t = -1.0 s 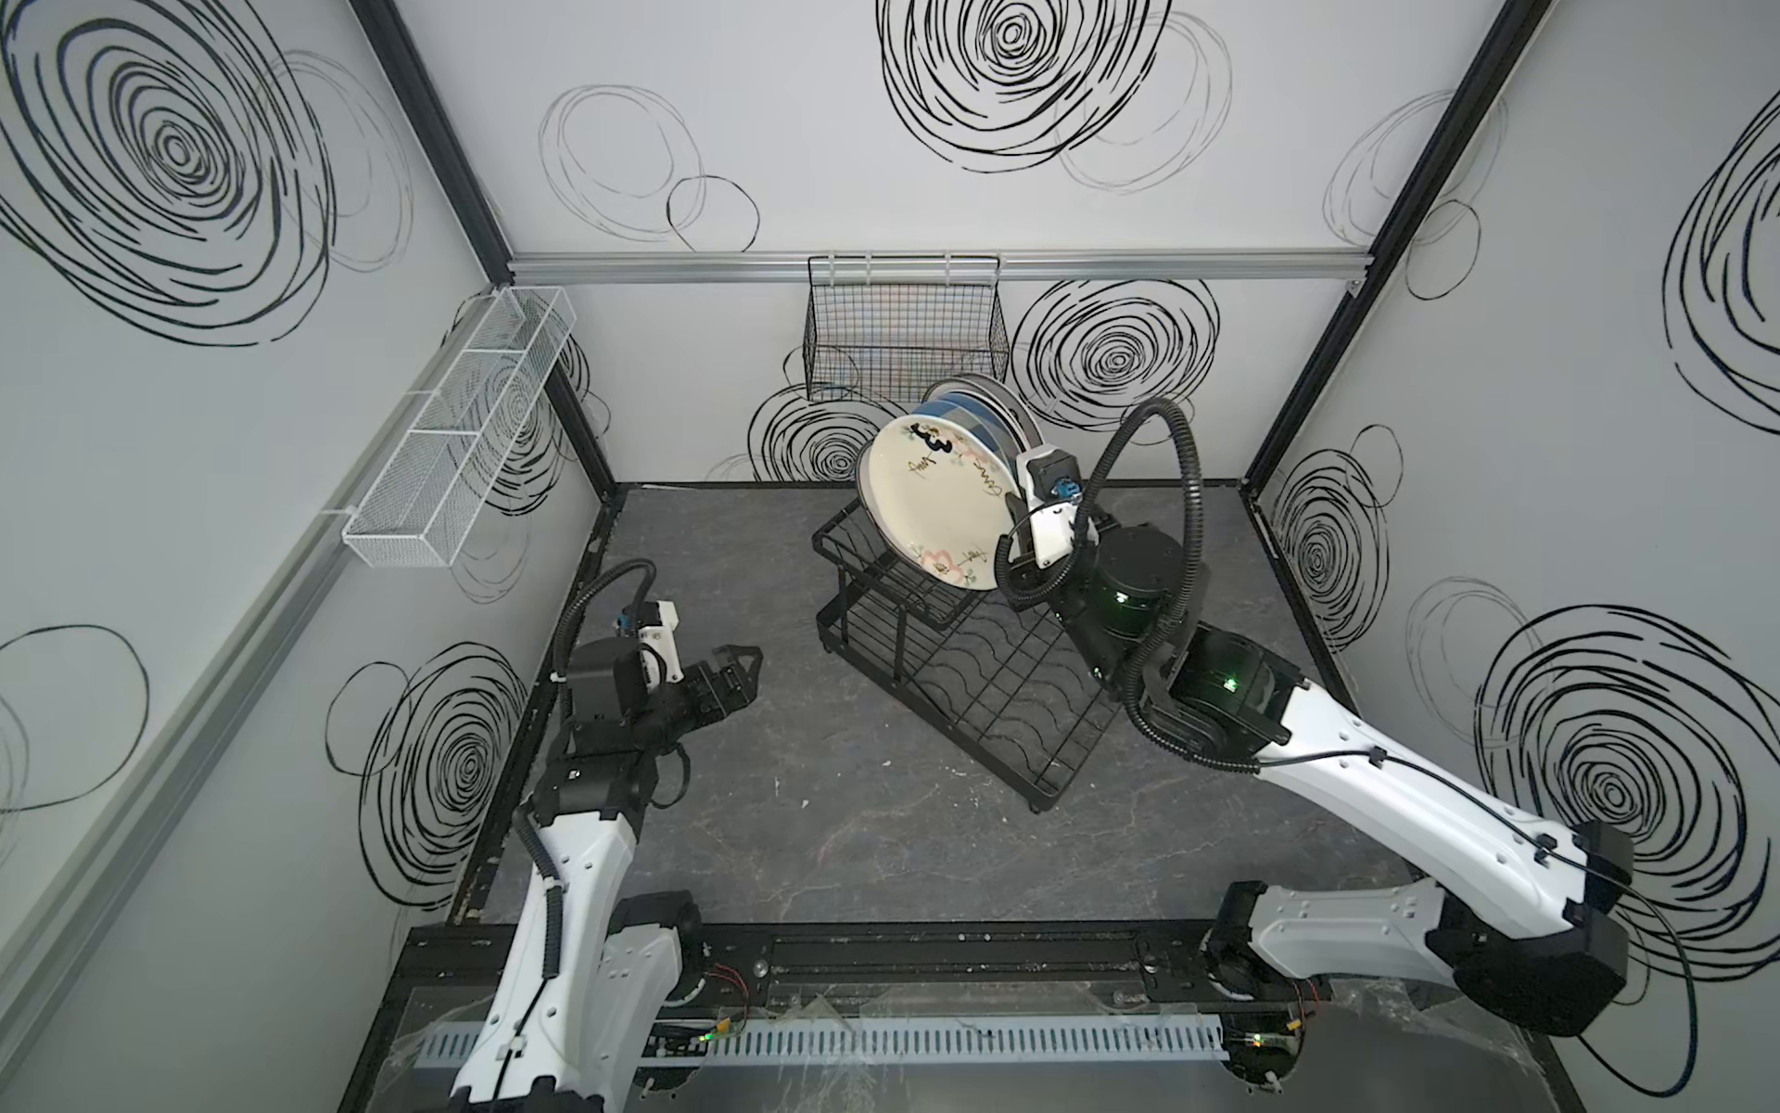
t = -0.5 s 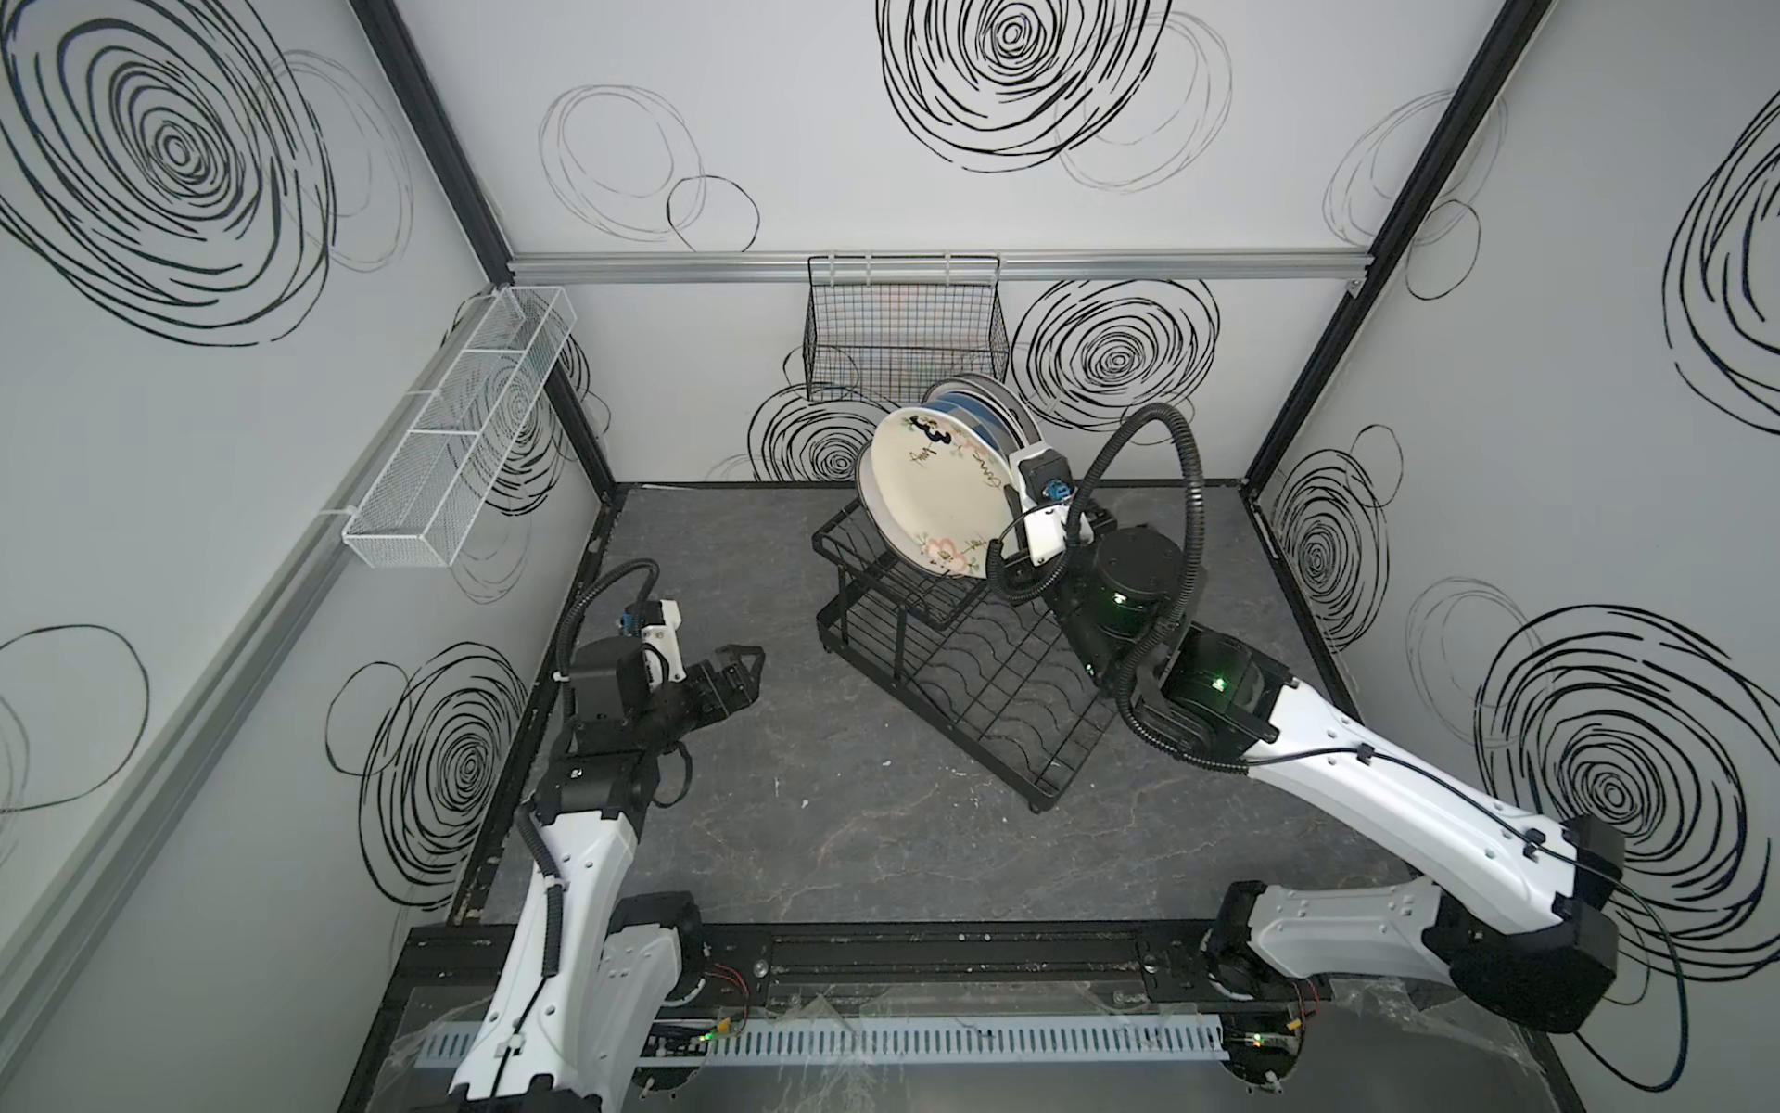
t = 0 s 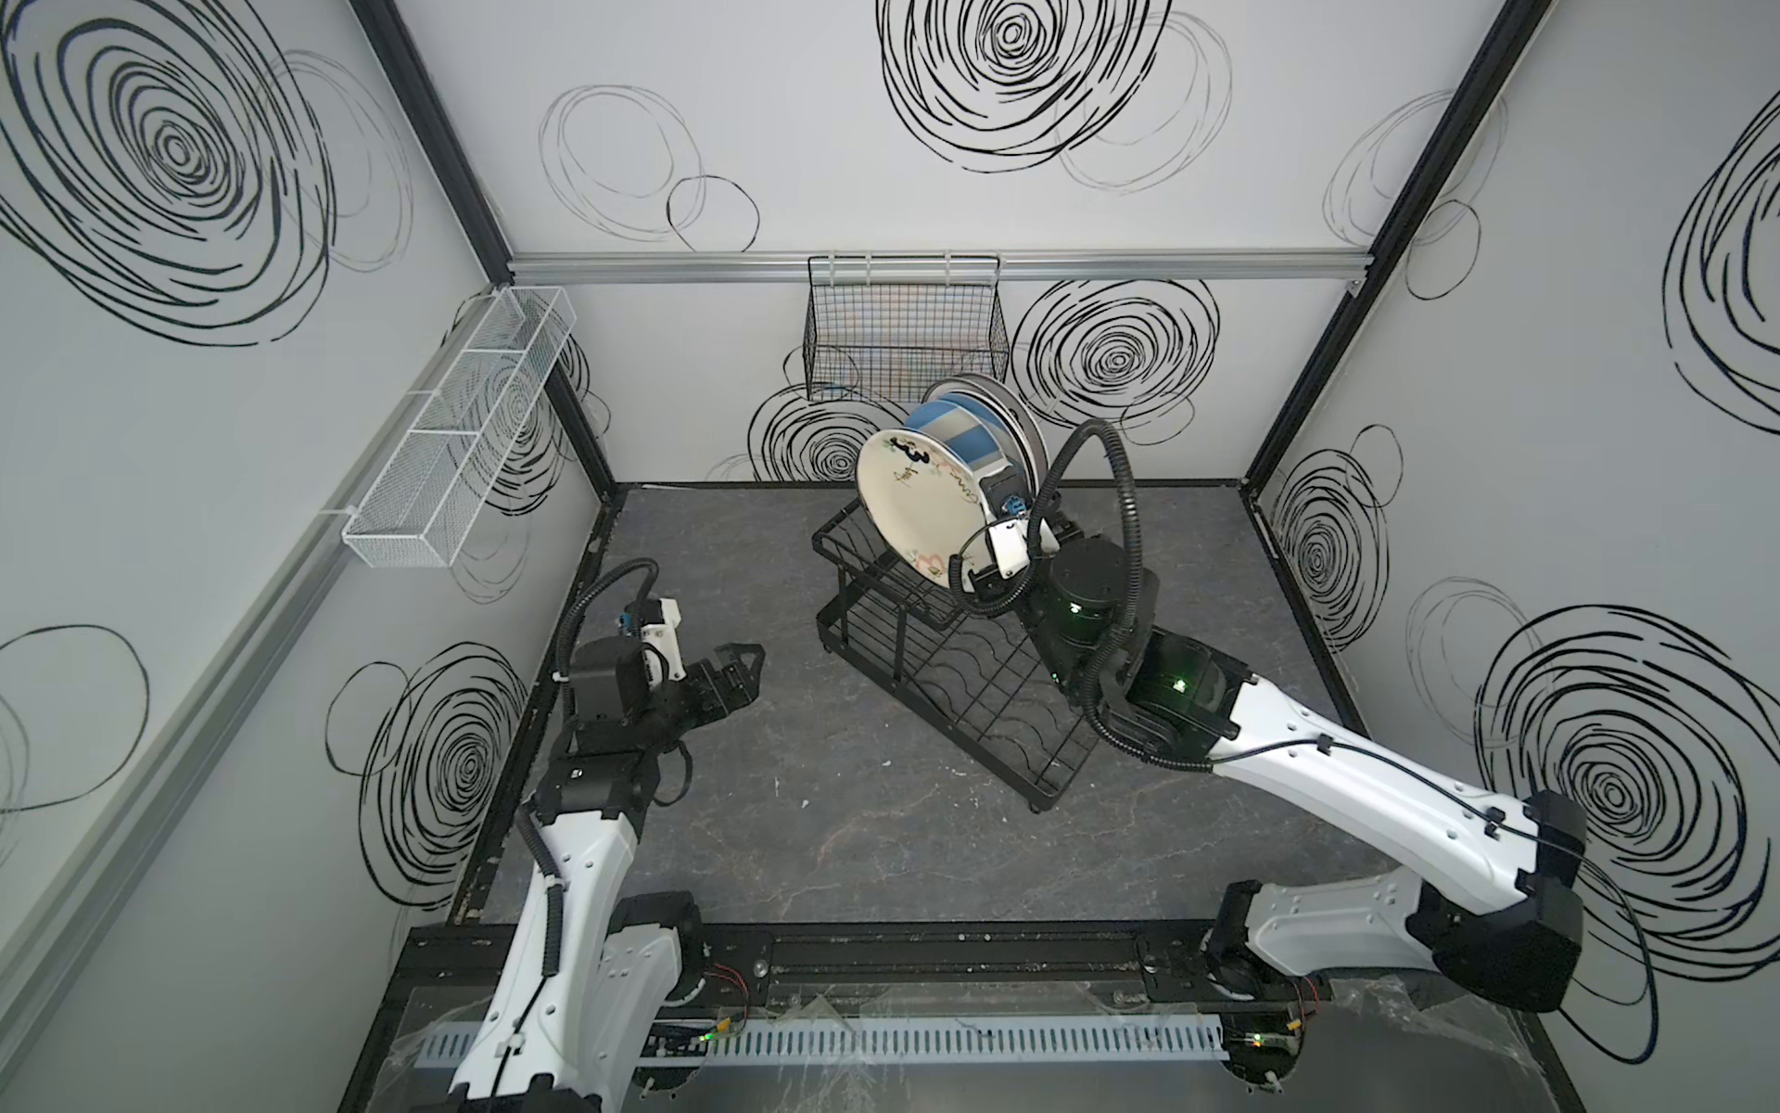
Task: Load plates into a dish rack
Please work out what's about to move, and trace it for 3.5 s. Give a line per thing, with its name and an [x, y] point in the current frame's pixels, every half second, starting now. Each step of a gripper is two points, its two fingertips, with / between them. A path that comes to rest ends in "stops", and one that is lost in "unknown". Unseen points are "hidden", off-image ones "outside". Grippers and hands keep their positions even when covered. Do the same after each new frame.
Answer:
cream floral plate: [923, 506] [905, 515] stops
robot's left gripper: [707, 671]/[763, 651] [708, 673]/[763, 653] [708, 674]/[763, 653] [685, 671]/[745, 646] [632, 622]/[704, 595] [645, 671]/[715, 652] [690, 637]/[758, 635] [692, 633]/[759, 632]
robot's right gripper: [984, 505]/[989, 502] [963, 519]/[968, 517] [937, 519]/[942, 516] [920, 503]/[962, 483] [1117, 484]/[1209, 482] [1201, 647]/[1278, 674] [1181, 629]/[1252, 649] [1163, 637]/[1234, 649]

